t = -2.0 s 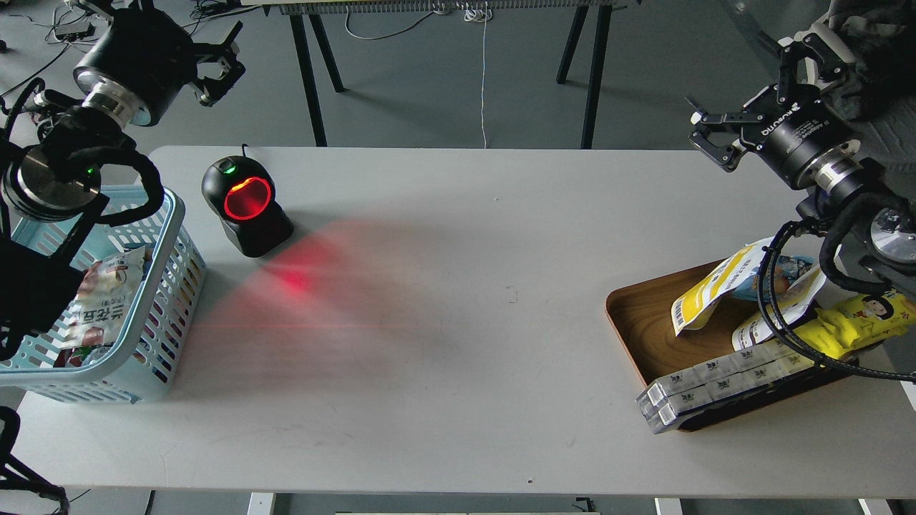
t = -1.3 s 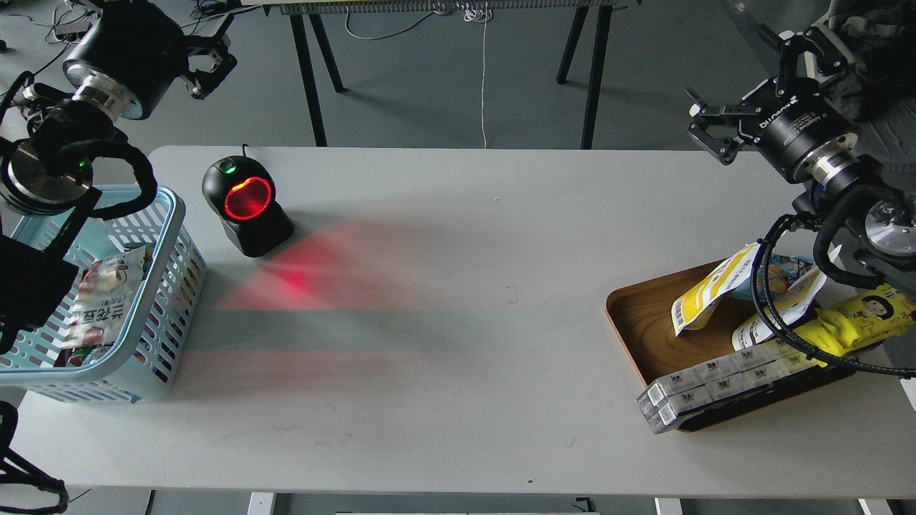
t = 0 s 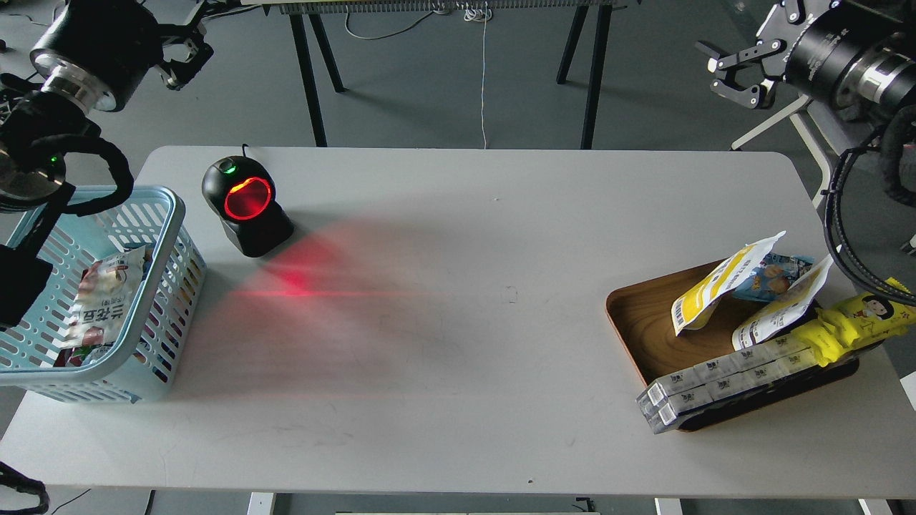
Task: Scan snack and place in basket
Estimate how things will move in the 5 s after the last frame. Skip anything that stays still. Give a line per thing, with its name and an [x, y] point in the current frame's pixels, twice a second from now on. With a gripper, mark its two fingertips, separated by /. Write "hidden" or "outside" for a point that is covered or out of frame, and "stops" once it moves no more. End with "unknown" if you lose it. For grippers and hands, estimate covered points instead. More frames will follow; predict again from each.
yellow and white snack pouch: [721, 283] [721, 283] [721, 283] [721, 283] [721, 283] [721, 284] [718, 280] [693, 226] [596, 155] [485, 188] [400, 242]
robot's left gripper: outside/[211, 16] outside/[196, 11] outside/[191, 18] outside/[190, 22] outside/[191, 23] outside/[193, 24] outside/[194, 24] outside/[196, 28] outside/[195, 26] outside/[197, 20] outside/[197, 18]
robot's right gripper: outside/[697, 45] outside/[618, 35] [688, 46]/[727, 119] [753, 160]/[787, 225] [733, 214]/[763, 273] [727, 260]/[733, 272] [741, 274]/[741, 274] [732, 180]/[732, 180] [632, 94]/[632, 94] [498, 142]/[498, 142] [411, 207]/[411, 207]

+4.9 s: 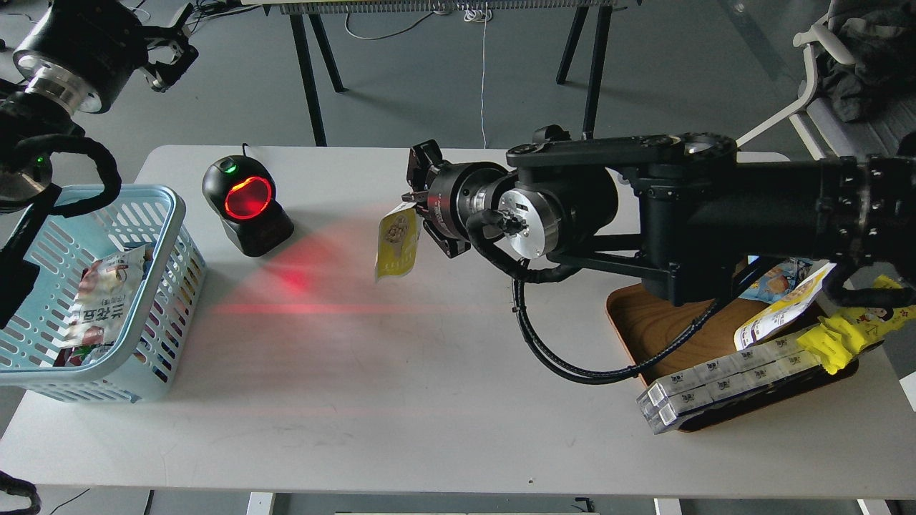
yellow and white snack pouch: [398, 240] [410, 252] [440, 243] stops
robot's left gripper: outside/[195, 18] outside/[198, 20] outside/[199, 21] outside/[172, 23] outside outside [381, 115]/[323, 86] [435, 203]/[392, 159] [439, 224]/[399, 182] [456, 223]/[417, 179] [438, 214]/[420, 196]
robot's right gripper: [412, 199]/[412, 199] [422, 218]/[422, 218] [425, 185]/[449, 243] [443, 123]/[460, 192] outside outside/[754, 25] [796, 25]/[731, 84] [775, 46]/[718, 106] [768, 50]/[712, 110] stops

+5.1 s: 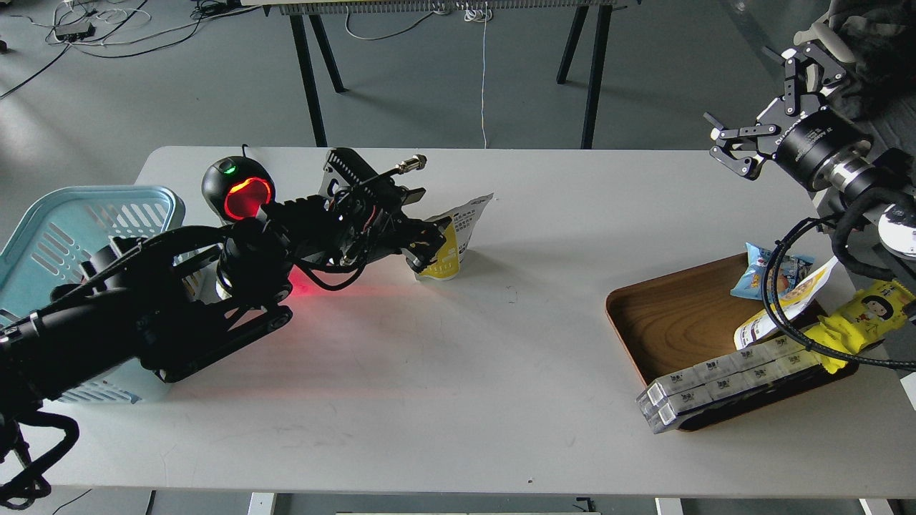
yellow and white snack pouch: [447, 239] [449, 233] [441, 209] [380, 149] [365, 194] [340, 215] [317, 218] [301, 220] [272, 167] [138, 76] [24, 135]
robot's left gripper: [434, 210]/[425, 201] [439, 213]/[439, 213] [419, 179]/[419, 179] [349, 117]/[349, 117] [331, 162]/[331, 162] [309, 185]/[309, 185] [289, 187]/[289, 187] [273, 186]/[273, 186] [267, 138]/[267, 138] [60, 1]/[60, 1] outside

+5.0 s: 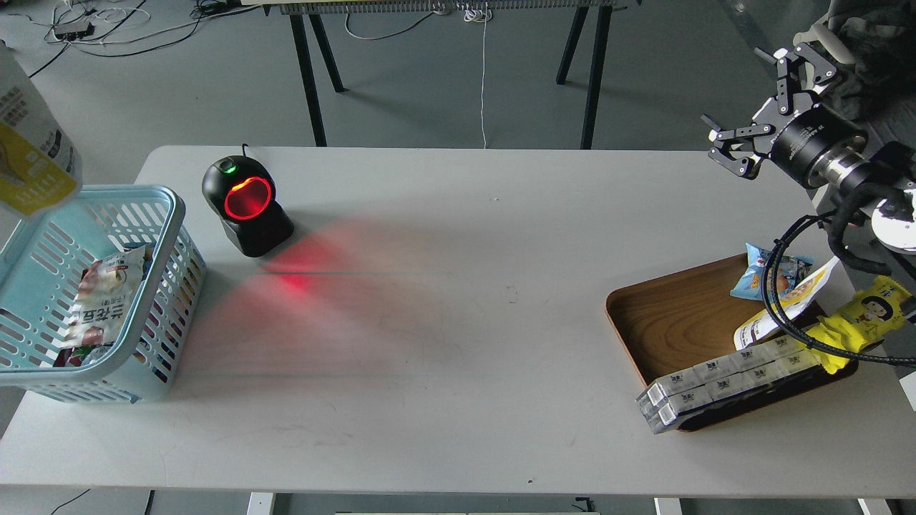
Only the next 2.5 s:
yellow and white snack pouch: [20, 137] [36, 260] [35, 311] stops
robot's left gripper: outside outside [10, 306]/outside outside outside outside/[216, 50]
robot's right gripper: [757, 54]/[707, 116] [755, 55]/[706, 117] [754, 53]/[705, 115] [749, 41]/[699, 105] [750, 27]/[697, 93] [785, 39]/[721, 101]

